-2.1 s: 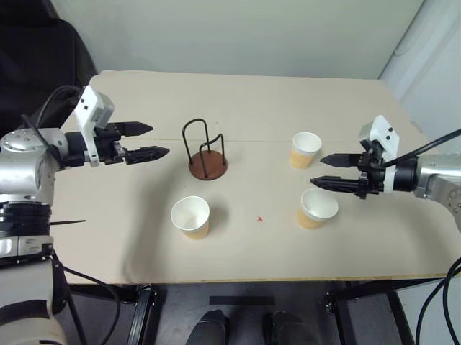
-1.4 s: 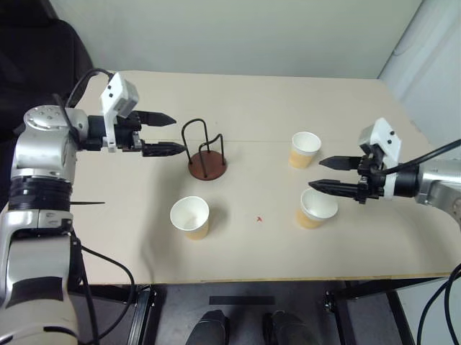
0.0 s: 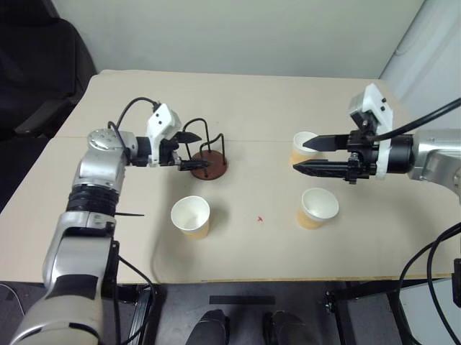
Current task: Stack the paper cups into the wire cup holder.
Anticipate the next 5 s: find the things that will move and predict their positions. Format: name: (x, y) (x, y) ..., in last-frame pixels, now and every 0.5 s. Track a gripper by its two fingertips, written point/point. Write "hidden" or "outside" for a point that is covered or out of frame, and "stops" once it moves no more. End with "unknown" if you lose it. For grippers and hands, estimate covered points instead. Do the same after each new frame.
wire cup holder with wooden base: (206, 152) (206, 154) (207, 153) (224, 149) (244, 157) (251, 184) (254, 200) (252, 205) (251, 205) (250, 203) (249, 201)
left gripper: (202, 139)/(212, 163) (210, 148)/(214, 162) (215, 154)/(215, 157) (231, 152)/(230, 155) (249, 162)/(247, 166) (253, 190)/(251, 194) (255, 206)/(252, 211) (253, 212)/(250, 218) (253, 205)/(245, 225) (255, 192)/(244, 225) (252, 183)/(243, 215)
right gripper: (302, 144)/(292, 166) (303, 143)/(294, 165) (305, 142)/(295, 163) (313, 142)/(302, 164) (324, 144)/(311, 167) (331, 144)/(318, 167) (334, 145)/(321, 169) stops

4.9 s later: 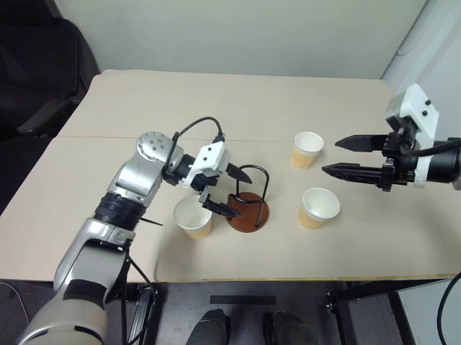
tan paper cup: (306, 149) (306, 149) (306, 149) (306, 149) (306, 149) (305, 149) (305, 149) (305, 151) (304, 138) (296, 122) (266, 140)
left gripper: (252, 183)/(242, 215) (253, 184)/(245, 216) (253, 173)/(243, 206) (246, 132)/(243, 165) (223, 131)/(223, 164) (220, 134)/(219, 166) (218, 135)/(217, 168) (217, 137)/(217, 169) (216, 138)/(216, 170) (216, 139)/(216, 171) (212, 143)/(210, 175)
right gripper: (335, 144)/(321, 168) (335, 146)/(322, 170) (335, 147)/(322, 170) (336, 143)/(323, 167) (332, 136)/(319, 159) (320, 139)/(310, 161) (309, 146)/(303, 165) (306, 155)/(303, 165) (309, 142)/(299, 155) (307, 125)/(289, 142) (279, 142)/(261, 162)

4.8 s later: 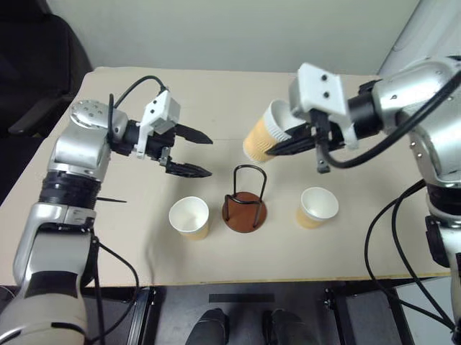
tan paper cup: (270, 130) (257, 161) (248, 183) (244, 197) stops
tan paper cup: (317, 208) (316, 208) (315, 208) (316, 208) (316, 206) (315, 205) (317, 206) (314, 202) (309, 169) (292, 146) (273, 157)
left gripper: (213, 143)/(212, 175) (209, 143)/(205, 176) (209, 144)/(206, 177) (217, 147)/(212, 181) (227, 151)/(222, 186) (228, 151)/(223, 185) (227, 151)/(222, 186) (221, 153)/(217, 187) (213, 155)/(210, 187) stops
right gripper: (285, 132)/(265, 152) (268, 162)/(254, 183) (252, 166)/(252, 200) (251, 161)/(254, 202) (282, 170)/(278, 210) (310, 201)/(309, 240) (310, 204)/(307, 228) (310, 205)/(307, 216) (310, 174)/(306, 183) (296, 151)/(290, 161) (277, 160)/(273, 171)

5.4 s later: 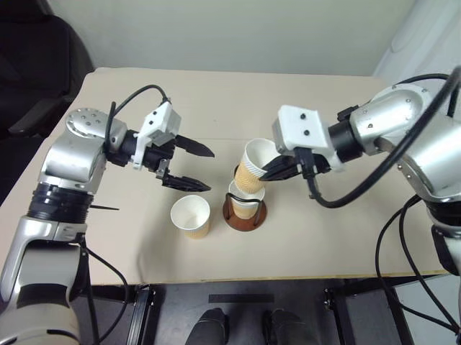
tan paper cup: (257, 165) (252, 178) (246, 191) stops
tan paper cup: (191, 216) (190, 217) (189, 217) (189, 217) (189, 217) (189, 217) (189, 217) (190, 216) (191, 210) (193, 204) (203, 173)
left gripper: (215, 156)/(211, 188) (213, 156)/(210, 188) (209, 156)/(206, 188) (196, 159)/(191, 194) (190, 175)/(177, 216) (197, 186)/(181, 225) (205, 197)/(185, 234) (207, 205)/(187, 238) (199, 209)/(189, 229) (192, 213)/(191, 219) (200, 179)/(202, 187)
right gripper: (262, 168)/(259, 179) (254, 164)/(255, 189) (244, 150)/(247, 189) (245, 119)/(237, 158) (264, 156)/(267, 198) (265, 160)/(267, 202) (265, 164)/(268, 205) (266, 166)/(269, 207) (269, 163)/(271, 204) (272, 161)/(273, 201) (280, 159)/(281, 197)

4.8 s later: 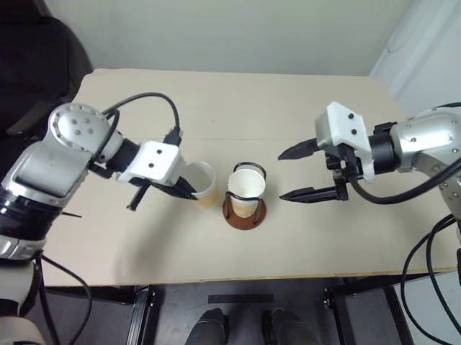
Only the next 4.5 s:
tan paper cup: (199, 185) (210, 156) (226, 142) (242, 148) (249, 157) (243, 170) (246, 182) stops
left gripper: (197, 193)/(197, 200) (205, 160)/(208, 169) (218, 143)/(222, 154) (236, 148)/(238, 159) (241, 157)/(243, 169) (237, 172)/(238, 180) (257, 157)/(239, 186) (239, 123)/(233, 159) (188, 114)/(199, 141) (151, 118)/(171, 137)
right gripper: (278, 159)/(279, 197) (282, 160)/(284, 196) (287, 165)/(288, 202) (291, 164)/(292, 201) (303, 147)/(300, 183) (321, 134)/(316, 171) (321, 132)/(316, 170) (325, 129)/(316, 164) (330, 131)/(315, 158) (335, 134)/(316, 155)

